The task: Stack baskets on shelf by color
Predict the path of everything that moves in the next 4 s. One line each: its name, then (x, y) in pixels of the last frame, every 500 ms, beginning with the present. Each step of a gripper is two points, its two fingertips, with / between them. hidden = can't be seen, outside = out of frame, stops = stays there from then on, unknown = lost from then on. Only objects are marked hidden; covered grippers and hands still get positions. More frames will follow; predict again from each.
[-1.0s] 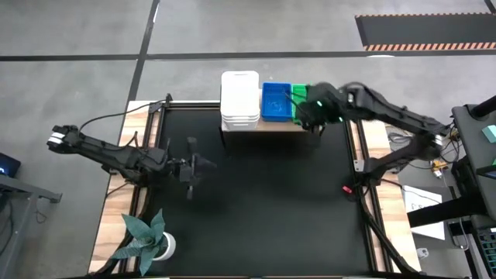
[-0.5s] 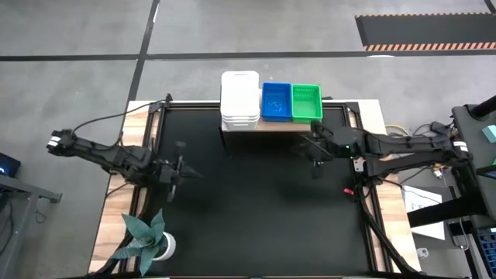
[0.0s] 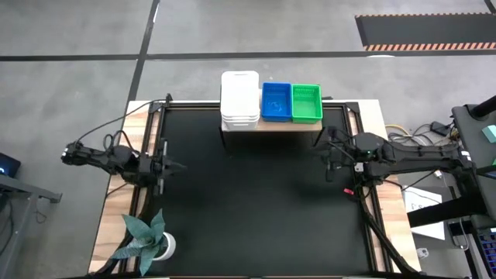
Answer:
right gripper: (309, 150)/(309, 152) (322, 150)/(322, 151) (325, 152)/(325, 153) (316, 163)/(316, 164) (313, 163)/(313, 164) stops

